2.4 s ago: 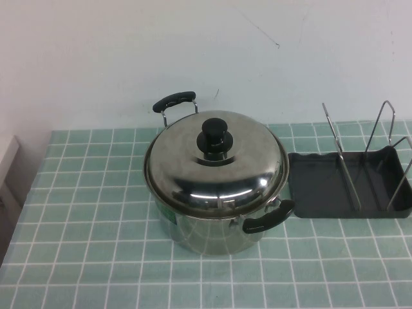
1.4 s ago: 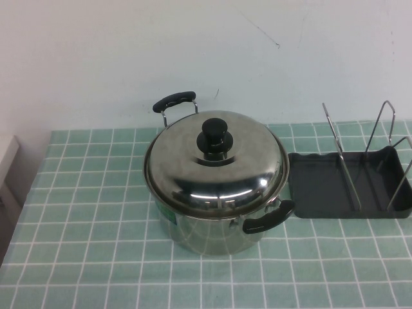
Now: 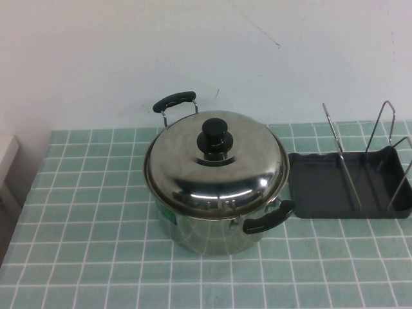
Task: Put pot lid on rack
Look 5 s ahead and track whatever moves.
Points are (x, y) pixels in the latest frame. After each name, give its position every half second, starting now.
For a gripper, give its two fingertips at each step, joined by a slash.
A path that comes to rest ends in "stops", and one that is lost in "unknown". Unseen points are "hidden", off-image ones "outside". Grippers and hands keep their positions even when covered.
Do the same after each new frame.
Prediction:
steel pot lid with black knob: (216, 163) (216, 163) (216, 163) (219, 158) (231, 136) (315, 82) (379, 88) (402, 89) (409, 79) (385, 76) (367, 88)
robot's left gripper: outside (63, 111)/(72, 115) (181, 96)/(212, 115) (211, 116)/(236, 128) (222, 101)/(238, 109) (257, 9)/(273, 5) outside (386, 6)/outside (389, 54)/outside (245, 93)/(247, 93) (204, 167)/(204, 167)
robot's right gripper: outside outside outside outside outside outside outside outside outside (389, 48)/(390, 47) (346, 85)/(347, 85)

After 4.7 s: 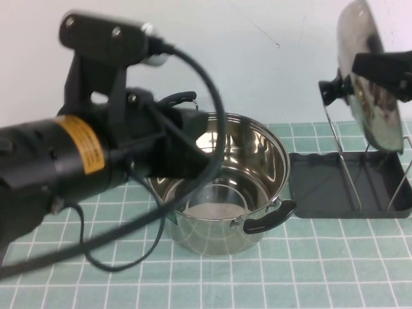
steel pot lid with black knob: (368, 78) (367, 94) (361, 111) (359, 126) (367, 134) stops
robot's left gripper: (211, 126)/(212, 126) (204, 177)/(204, 177) (209, 170)/(209, 170) (214, 161)/(214, 161) (192, 161)/(192, 161) (46, 176)/(46, 176) outside (67, 282)/(67, 282) (80, 289)/(80, 289) (62, 287)/(62, 287) outside
robot's right gripper: (362, 61)/(363, 60) (347, 85)/(348, 85) (352, 88)/(353, 88) (342, 107)/(347, 107) (392, 70)/(405, 69) outside outside outside outside stops

